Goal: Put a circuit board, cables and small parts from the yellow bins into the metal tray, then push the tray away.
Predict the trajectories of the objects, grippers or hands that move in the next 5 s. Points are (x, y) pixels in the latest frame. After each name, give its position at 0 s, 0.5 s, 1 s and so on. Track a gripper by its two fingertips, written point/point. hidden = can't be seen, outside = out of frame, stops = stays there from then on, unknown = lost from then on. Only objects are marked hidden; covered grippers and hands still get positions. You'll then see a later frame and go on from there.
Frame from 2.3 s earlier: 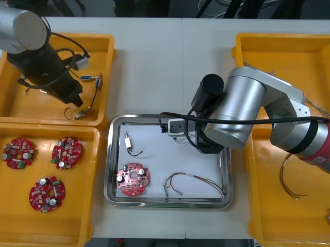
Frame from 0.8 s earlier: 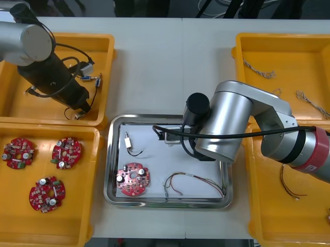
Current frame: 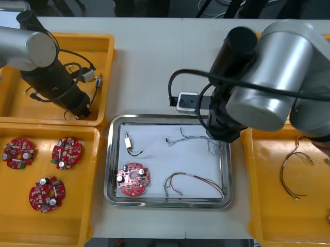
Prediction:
small solenoid with black wire: (78, 114) (78, 114) (78, 115) (71, 109) (70, 101) (75, 96) (101, 98) (132, 113) (139, 135) (141, 143) (141, 143)
robot's left gripper: (90, 116)/(79, 111) (86, 114)/(83, 113) (87, 114)/(85, 112) (81, 105)/(78, 104) (78, 97)/(75, 96) (79, 88)/(75, 88) (111, 91)/(107, 90) (139, 103)/(135, 104) (145, 131)/(141, 131) (146, 139)/(142, 139) (149, 138)/(144, 138)
robot's right gripper: (214, 131)/(217, 113) (253, 106)/(261, 89) (291, 106)/(308, 95) (315, 122)/outside (326, 136)/outside (321, 145)/outside (326, 148)/outside (325, 149)/outside stops

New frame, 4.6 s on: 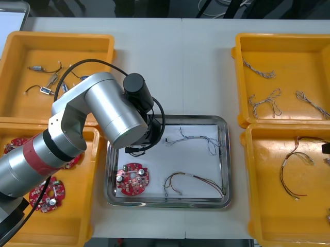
robot's left gripper: (147, 138)/(143, 139) (153, 137)/(141, 138) (154, 136)/(138, 138) (135, 128)/(118, 131) (102, 114)/(83, 119) (57, 101)/(38, 105) (23, 90)/(3, 96) (9, 102)/outside (12, 106)/outside (18, 107)/outside (18, 107)/outside
robot's right gripper: (323, 150)/outside (323, 150)/outside (323, 150)/outside (320, 151)/outside (305, 153)/(324, 148) (256, 158)/(270, 145) (224, 172)/(233, 155) (195, 184)/(201, 164) (180, 195)/(181, 175) (179, 196)/(177, 176) (177, 208)/(177, 189)

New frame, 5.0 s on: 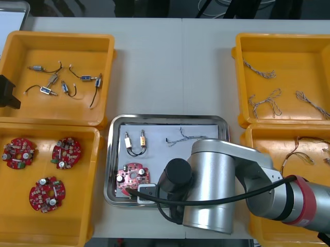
grey twisted cable: (195, 140) (195, 140) (195, 140) (195, 140) (195, 140) (194, 141) (194, 142) (194, 136) (194, 126) (193, 118) (192, 105)
small solenoid with black wire: (141, 143) (141, 143) (141, 143) (141, 143) (141, 143) (141, 144) (140, 144) (140, 140) (142, 133) (141, 125) (140, 111)
small solenoid with black wire: (129, 144) (129, 144) (129, 144) (129, 144) (129, 144) (128, 144) (127, 145) (128, 141) (129, 134) (129, 126) (128, 113)
red round circuit board: (133, 179) (133, 179) (133, 179) (133, 179) (133, 179) (132, 180) (131, 180) (132, 176) (135, 167) (134, 158) (134, 144)
multicoloured cable: hidden hidden (192, 183) (192, 183) (192, 183) (192, 184) (190, 185) (191, 179) (193, 168) (192, 158) (192, 143)
metal tray: (169, 162) (169, 162) (169, 162) (169, 162) (169, 162) (168, 162) (167, 163) (167, 157) (169, 148) (168, 139) (167, 125)
robot's left gripper: (18, 107)/outside (21, 106)/(1, 108) (29, 107)/(9, 108) stops
robot's right gripper: (177, 207)/(177, 188) (175, 217)/(174, 197) (175, 218)/(174, 198) (172, 217)/(172, 198) (171, 217)/(171, 198) (169, 216)/(169, 197) (169, 209)/(169, 203) (166, 203)/(165, 197) (171, 193)/(171, 187) (170, 183)/(170, 177) (170, 167)/(170, 162)

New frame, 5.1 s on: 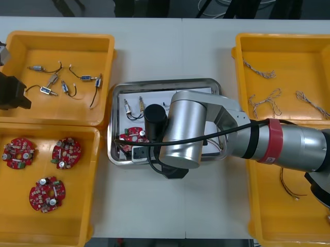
grey twisted cable: (191, 102) (192, 88) (195, 75) (197, 64) (199, 56) (198, 52) stops
small solenoid with black wire: (140, 109) (143, 92) (145, 79) (148, 66) (152, 57) (151, 53) stops
small solenoid with black wire: (128, 110) (131, 93) (134, 80) (136, 67) (140, 58) (139, 54) stops
red round circuit board: (134, 141) (135, 123) (139, 109) (141, 96) (145, 86) (144, 81) stops
multicoloured cable: (192, 140) (191, 125) (194, 110) (195, 97) (197, 89) (196, 84) stops
metal tray: (167, 121) (168, 106) (171, 91) (173, 78) (176, 69) (175, 64) stops
robot's right gripper: (170, 163)/(170, 158) (169, 145)/(169, 140) (172, 129)/(172, 124) (173, 115)/(173, 110) (177, 105)/(177, 101) (175, 99)/(175, 95) (175, 98)/(175, 93) (177, 104)/(177, 89) (181, 105)/(181, 90) (190, 113)/(192, 96) (197, 112)/(207, 96)

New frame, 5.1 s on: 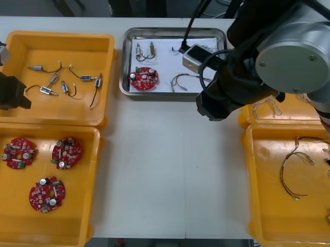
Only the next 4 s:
robot's right gripper: (201, 111)/(214, 98) (242, 112)/(260, 106) (294, 113)/(314, 112) (325, 135)/outside outside (322, 139)/outside (320, 140)/outside stops

